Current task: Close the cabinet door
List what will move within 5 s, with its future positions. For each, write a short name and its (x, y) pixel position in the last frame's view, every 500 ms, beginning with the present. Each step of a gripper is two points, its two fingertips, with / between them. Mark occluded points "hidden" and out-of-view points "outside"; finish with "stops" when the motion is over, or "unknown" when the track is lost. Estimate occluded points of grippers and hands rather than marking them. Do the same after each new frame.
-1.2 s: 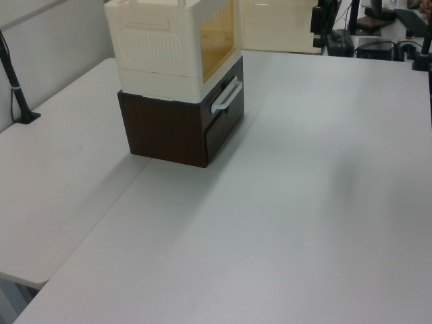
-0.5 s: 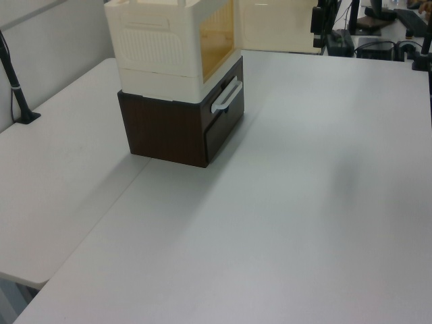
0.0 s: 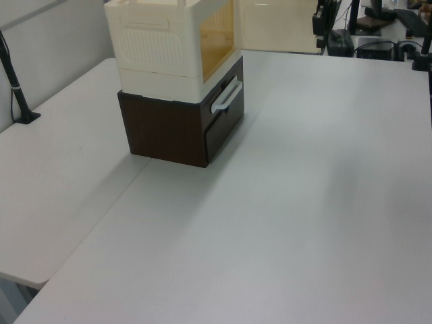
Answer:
cream cabinet door with orange handle: (281, 22) (281, 22) (281, 22) (281, 22) (281, 22) (281, 22) (239, 34) (221, 38) stops
gripper: (324, 42)/(321, 47) (320, 41)/(320, 41) outside outside outside outside (274, 12)/(274, 12) (273, 13)/(273, 13) (292, 32)/(292, 32) (316, 43)/(316, 43) (324, 38)/(322, 44)

